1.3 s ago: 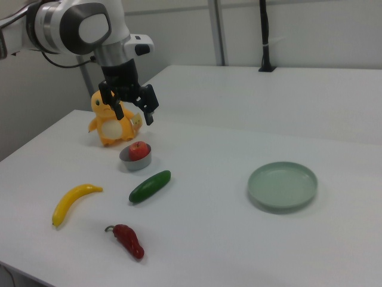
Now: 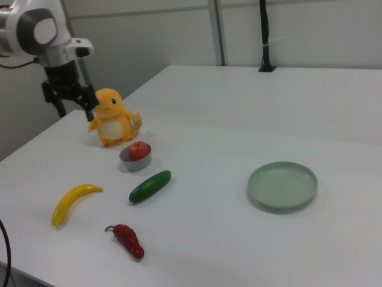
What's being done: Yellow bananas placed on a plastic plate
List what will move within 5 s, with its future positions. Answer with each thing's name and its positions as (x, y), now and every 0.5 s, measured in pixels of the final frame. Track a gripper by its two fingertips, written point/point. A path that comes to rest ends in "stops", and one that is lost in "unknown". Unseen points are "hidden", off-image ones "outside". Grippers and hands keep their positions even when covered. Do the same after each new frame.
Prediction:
yellow banana: (71, 199) (71, 199) (71, 199) (71, 198) (71, 198) (71, 198) (81, 184) (104, 156) (133, 133) (180, 129) (222, 134)
gripper: (92, 120)/(66, 116) (69, 145)/(44, 142) (70, 174)/(46, 171) (73, 193)/(50, 191) (78, 201)/(55, 198) (70, 205)/(61, 204) (71, 199)/(64, 198) (92, 163)/(86, 161) (133, 139)/(127, 137) (180, 137)/(173, 134) (224, 142)/(218, 139)

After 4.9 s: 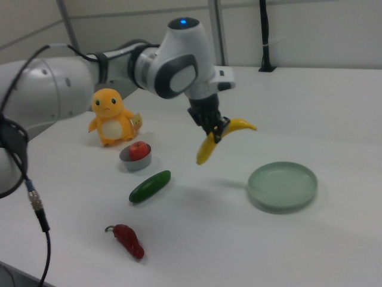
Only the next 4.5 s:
yellow banana: (219, 133) (242, 143) (264, 154) (273, 162) (277, 169) (281, 176) stops
gripper: (217, 141)/(211, 138) (254, 153)/(247, 150) (268, 162)/(262, 159) (276, 165)/(260, 156) (280, 154)/(258, 143) (253, 135)/(230, 123) (194, 115)/(170, 101) (127, 113)/(105, 100) (123, 121)/(101, 113) (146, 116)/(118, 112)

